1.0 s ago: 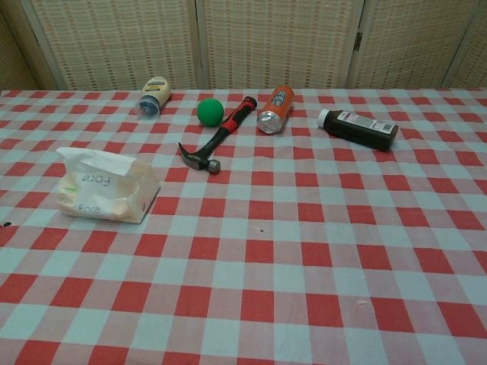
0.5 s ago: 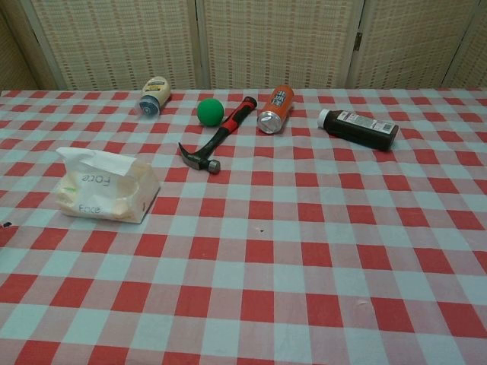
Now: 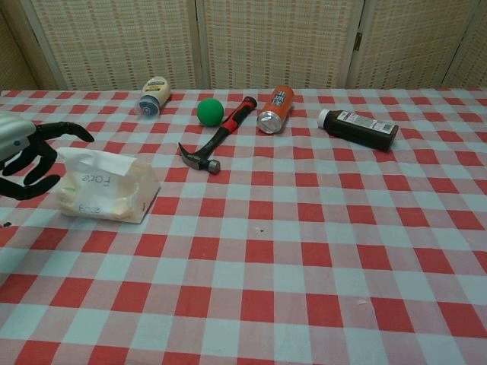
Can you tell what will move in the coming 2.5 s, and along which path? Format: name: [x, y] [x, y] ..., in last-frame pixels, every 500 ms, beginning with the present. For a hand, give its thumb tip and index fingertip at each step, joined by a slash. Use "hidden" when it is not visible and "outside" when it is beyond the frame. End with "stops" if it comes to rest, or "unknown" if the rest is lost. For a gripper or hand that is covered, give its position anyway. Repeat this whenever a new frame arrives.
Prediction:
white tissue sheet: [96, 161] [96, 161] [101, 158] [60, 148] [11, 143] hidden
robot hand: [58, 178]/[92, 140] [101, 173]/[126, 145] [103, 163]/[110, 151] [87, 153]/[90, 145] outside outside

